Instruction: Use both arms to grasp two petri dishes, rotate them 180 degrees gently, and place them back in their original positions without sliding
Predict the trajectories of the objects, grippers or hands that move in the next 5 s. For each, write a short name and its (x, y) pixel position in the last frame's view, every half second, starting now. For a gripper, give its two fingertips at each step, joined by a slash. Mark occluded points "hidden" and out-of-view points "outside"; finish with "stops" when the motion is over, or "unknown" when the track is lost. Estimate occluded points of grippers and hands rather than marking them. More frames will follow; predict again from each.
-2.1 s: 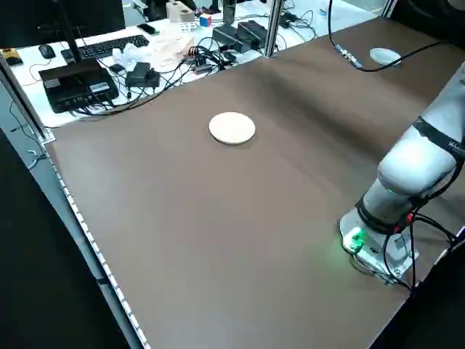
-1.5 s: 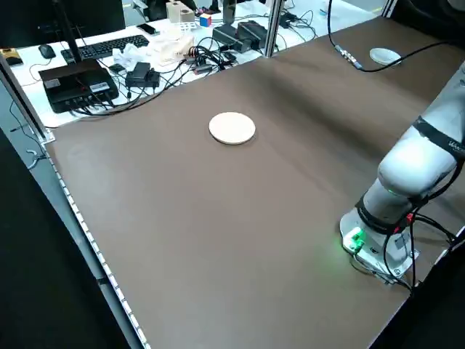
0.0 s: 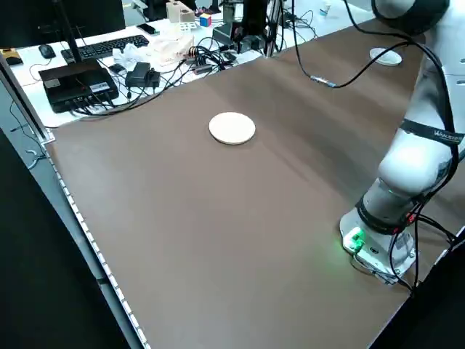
clear petri dish: (234, 127) (234, 127) (234, 127) (234, 127) (234, 127) (234, 127) (234, 127) (234, 127) (233, 125) (229, 119) (229, 111)
black robot gripper: (239, 51)/(259, 55) (228, 68)/(247, 75) (219, 84)/(237, 94) (220, 96)/(234, 104) (221, 108)/(231, 114) (222, 116)/(229, 121) (223, 120)/(228, 123) (224, 122)/(227, 124) (222, 121)/(224, 122) (218, 115)/(221, 116) (217, 109)/(219, 109)

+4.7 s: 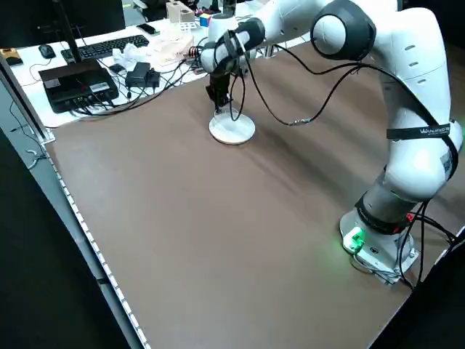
clear petri dish: (227, 116) (230, 107) (236, 97) (233, 94) (229, 100) (232, 117) (233, 127) stops
black robot gripper: (217, 112)/(219, 113) (217, 106)/(220, 105) (226, 102)/(228, 101) (231, 101)/(232, 99) (234, 107)/(233, 104) (239, 120)/(237, 119) (241, 128)/(239, 127) (242, 131)/(238, 127) (244, 133)/(234, 124) (241, 129)/(238, 118) (233, 116)/(241, 106)

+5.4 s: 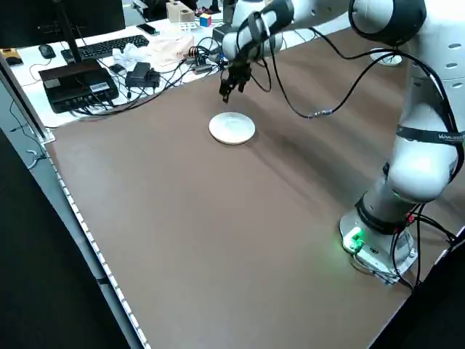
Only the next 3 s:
black robot gripper: (225, 103)/(241, 92) (224, 62)/(244, 55) outside outside outside outside outside

